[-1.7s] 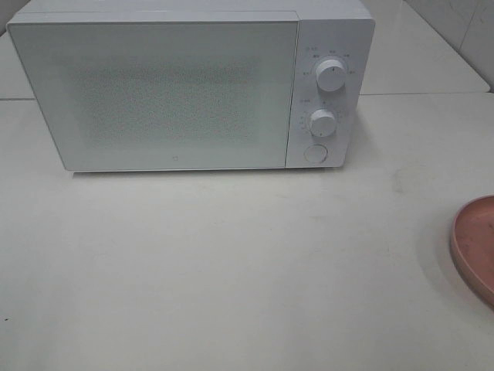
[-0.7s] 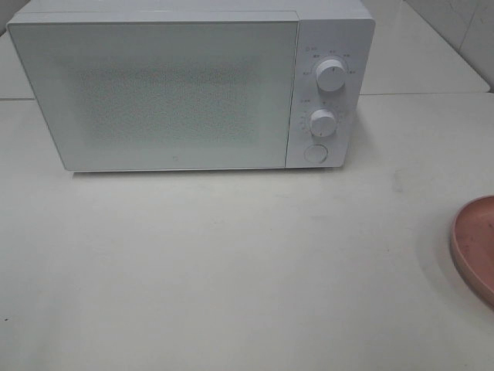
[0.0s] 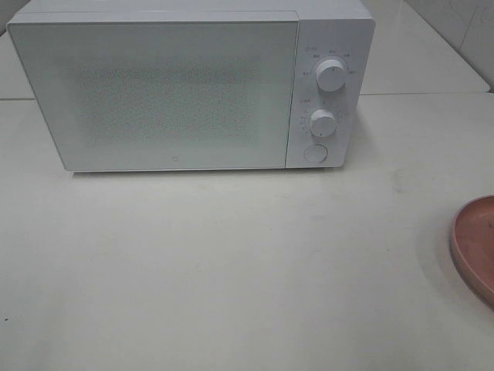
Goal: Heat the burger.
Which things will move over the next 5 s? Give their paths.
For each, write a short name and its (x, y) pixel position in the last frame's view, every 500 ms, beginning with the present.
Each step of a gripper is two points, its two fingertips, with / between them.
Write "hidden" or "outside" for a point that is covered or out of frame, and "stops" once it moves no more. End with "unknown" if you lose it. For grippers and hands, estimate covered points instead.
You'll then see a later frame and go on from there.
black robot gripper: outside outside outside outside outside (376, 127)/(384, 127) (342, 159)/(349, 159) (336, 164)/(343, 165) (351, 151)/(355, 157) (362, 160)/(362, 167) (355, 175)/(354, 183)

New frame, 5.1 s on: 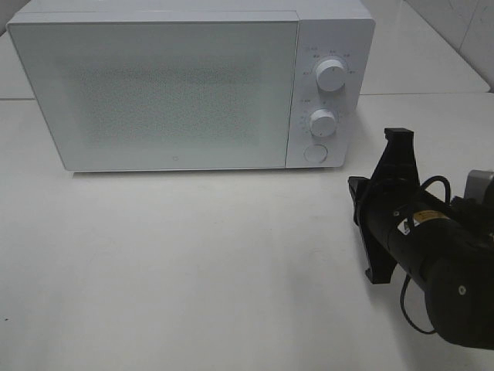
white microwave door: (164, 97) (164, 97) (164, 97) (164, 97) (164, 97) (164, 97) (151, 118) (116, 156) (85, 175) (79, 178) (79, 178)
black robot gripper: (353, 179)/(352, 186) (329, 165)/(329, 171) (323, 156)/(323, 162) (318, 152)/(318, 158) (314, 150)/(314, 156) (312, 150)/(312, 156) (311, 150)/(311, 156) (311, 149)/(311, 155) (319, 150)/(319, 157) (331, 171)/(332, 178) (337, 212)/(341, 219)

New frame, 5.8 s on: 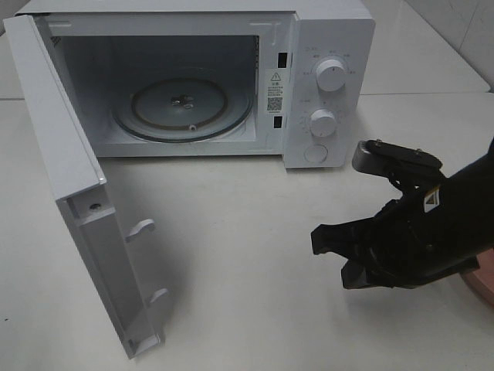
pink plate: (492, 255) (492, 255) (492, 255) (492, 255) (492, 254) (492, 254) (492, 253) (492, 250) (492, 247) (492, 243) (492, 239)
black robot gripper: (347, 278)/(355, 284) (415, 273)/(429, 271) (439, 266)/(470, 248) (444, 262)/(475, 245) (451, 267)/(479, 249) (458, 272)/(482, 253) (468, 276)/(487, 257) (484, 278)/(492, 262) (485, 282)/(492, 266) (479, 284)/(487, 267) (473, 286)/(481, 267)

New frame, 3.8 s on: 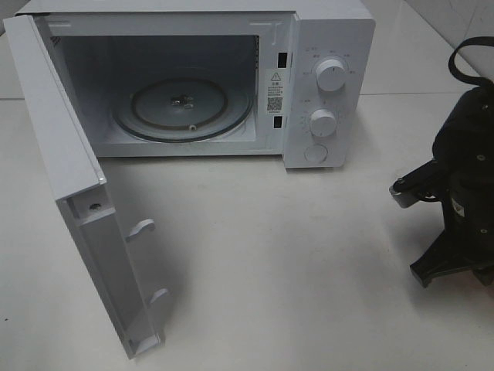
pink plate: (492, 249) (492, 245) (492, 241) (477, 233) (424, 222) (356, 215) (313, 210) (289, 205) (266, 200) (245, 183) (226, 162)
burger: hidden hidden hidden hidden (426, 181) (346, 173) (298, 171) (276, 171) (255, 170) (237, 153) (220, 132)
black robot gripper: (487, 281)/(492, 266) (481, 283)/(489, 266) (475, 285)/(483, 267) (458, 269)/(465, 247) (420, 237)/(427, 207) (363, 226)/(366, 192) (329, 215)/(330, 180) (317, 200)/(319, 165) (305, 185)/(309, 150) (286, 161)/(291, 128) (266, 136)/(271, 104)

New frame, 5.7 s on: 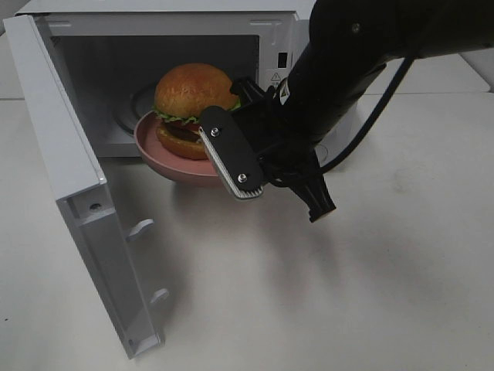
pink plate: (201, 141) (184, 131) (172, 122) (165, 111) (168, 105) (173, 104) stops
burger: (197, 111) (179, 104) (167, 97) (158, 85) (159, 79) stops
black robot gripper: (237, 111)/(242, 81) (214, 103)/(217, 75) (197, 94)/(200, 67) (189, 88)/(191, 61) (190, 86)/(190, 60) (196, 95)/(192, 53) (204, 118)/(198, 49) (213, 147)/(211, 47) (239, 167)/(253, 48) (288, 190)/(323, 63) (355, 223)/(399, 98)

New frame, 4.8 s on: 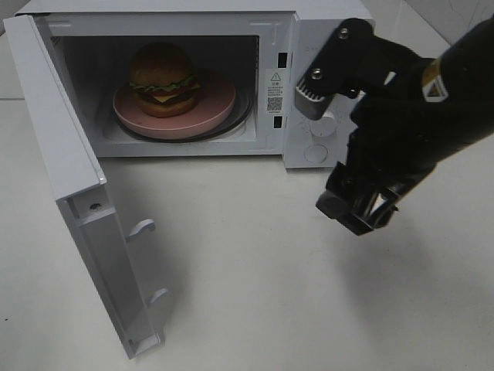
black robot gripper: (324, 206)/(367, 81) (401, 249)/(448, 124) outside outside outside outside outside outside outside outside outside

